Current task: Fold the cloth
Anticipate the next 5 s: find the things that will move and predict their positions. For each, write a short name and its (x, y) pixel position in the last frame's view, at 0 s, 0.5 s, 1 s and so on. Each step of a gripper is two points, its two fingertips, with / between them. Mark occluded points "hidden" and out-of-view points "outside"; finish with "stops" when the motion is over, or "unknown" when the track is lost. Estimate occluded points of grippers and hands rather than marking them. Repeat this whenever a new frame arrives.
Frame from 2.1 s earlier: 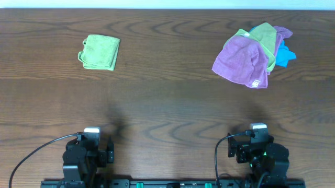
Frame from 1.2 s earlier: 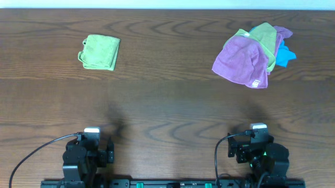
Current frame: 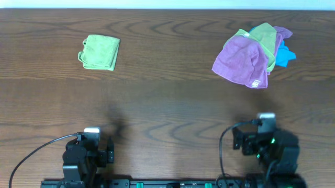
purple cloth with white tag: (242, 62) (242, 62) (242, 62) (242, 62) (244, 60) (247, 58) (232, 75) (207, 104) (170, 78) (148, 62) (147, 62)
robot's right gripper: (234, 125)/(262, 124) (244, 76)/(272, 78) (249, 55)/(275, 58) (246, 46)/(271, 49) (240, 56)/(257, 58) (250, 55)/(250, 55) (246, 61)/(246, 61) (212, 97)/(212, 97) (176, 73)/(182, 69) (166, 74)/(188, 63) (174, 75)/(196, 68)

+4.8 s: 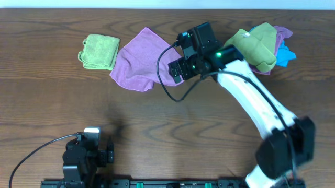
purple cloth with white tag: (147, 62) (147, 62) (147, 62) (147, 62) (150, 58) (171, 49) (176, 47) stops
robot's right gripper: (170, 73)/(192, 63) (178, 70)/(197, 66) (178, 71)/(194, 69) (182, 71)/(188, 70) (192, 53)/(192, 53) (198, 12)/(213, 9) (198, 49)/(213, 47) (192, 66)/(203, 65) (188, 67)/(197, 65) (189, 66)/(197, 64) (191, 65)/(197, 64)

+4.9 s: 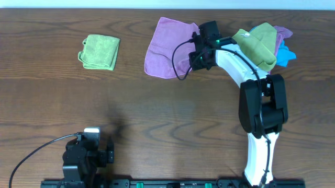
purple cloth with white tag: (176, 48) (176, 48) (183, 54) (190, 65) (194, 72) stops
robot's left gripper: (83, 136)/(110, 138) (83, 136)/(110, 138) (83, 136)/(110, 138) (83, 136)/(110, 138) (85, 131)/(112, 133) (101, 130)/(126, 133) (125, 113)/(143, 106) (136, 101)/(150, 89) (152, 99)/(164, 86) (158, 98)/(170, 85) (164, 97)/(177, 84)
robot's right gripper: (191, 64)/(198, 63) (192, 65)/(194, 65) (199, 69)/(199, 69) (209, 90)/(221, 88) (201, 77)/(217, 72) (209, 94)/(222, 90) (213, 108)/(226, 104) stops

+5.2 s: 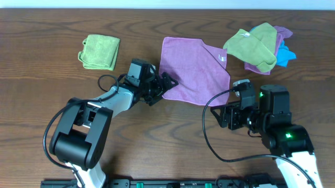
purple cloth with white tag: (194, 72) (194, 71) (194, 71) (195, 72) (193, 78) (188, 81) (188, 81) (187, 82) (183, 91) (183, 83) (183, 79)
robot's left gripper: (163, 95)/(177, 83) (161, 92)/(174, 81) (172, 91)/(173, 90) (170, 96)/(170, 96) (161, 104)/(161, 104) (153, 106)/(154, 106) (153, 106)/(154, 106) (154, 107)/(154, 107) (149, 116)/(149, 115) (148, 94)/(149, 94) (149, 75)/(149, 75)
robot's right gripper: (211, 109)/(227, 105) (211, 109)/(227, 105) (211, 109)/(227, 106) (213, 114)/(230, 113) (215, 111)/(230, 111) (213, 109)/(228, 111) (212, 107)/(225, 110) (215, 109)/(215, 109) (217, 117)/(217, 117) (220, 93)/(220, 93) (217, 76)/(217, 76)

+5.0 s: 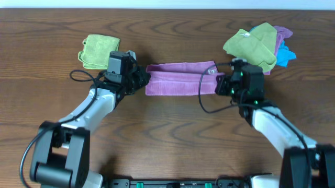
robot's left gripper: (149, 75)/(149, 75) (147, 71)/(148, 71) (149, 68)/(150, 68) (146, 70)/(149, 68) (142, 66)/(151, 60) (155, 63)/(155, 63) (159, 75)/(159, 74) stops
robot's right gripper: (217, 76)/(217, 76) (214, 68)/(214, 68) (215, 69)/(215, 69) (211, 71)/(219, 71) (211, 65)/(224, 65) (216, 61)/(232, 69) (216, 69)/(231, 78) (213, 73)/(223, 80) (208, 73)/(216, 78) (210, 72)/(214, 75) (208, 67)/(208, 67)

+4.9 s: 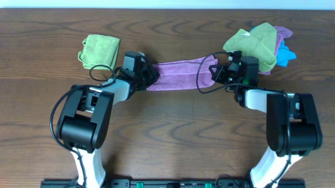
purple cloth with white tag: (182, 74) (178, 72) (167, 72) (165, 72) (164, 72) (162, 72) (161, 72) stops
robot's left gripper: (158, 74)/(158, 74) (155, 73)/(155, 73) (155, 73)/(155, 73) (156, 74)/(156, 74) (154, 67)/(154, 67) (141, 60)/(141, 60) (130, 60)/(130, 60) (129, 60)/(130, 60) (129, 60)/(130, 60) (123, 60)/(124, 59) (118, 76)/(130, 63)
robot's right gripper: (210, 67)/(210, 67) (202, 61)/(202, 61) (177, 59)/(177, 59) (167, 60)/(167, 60) (166, 60)/(166, 60) (160, 61)/(160, 61) (151, 68)/(151, 68) (150, 69)/(151, 69) (144, 71)/(150, 69) (137, 73)/(147, 69) (161, 58)/(178, 53)

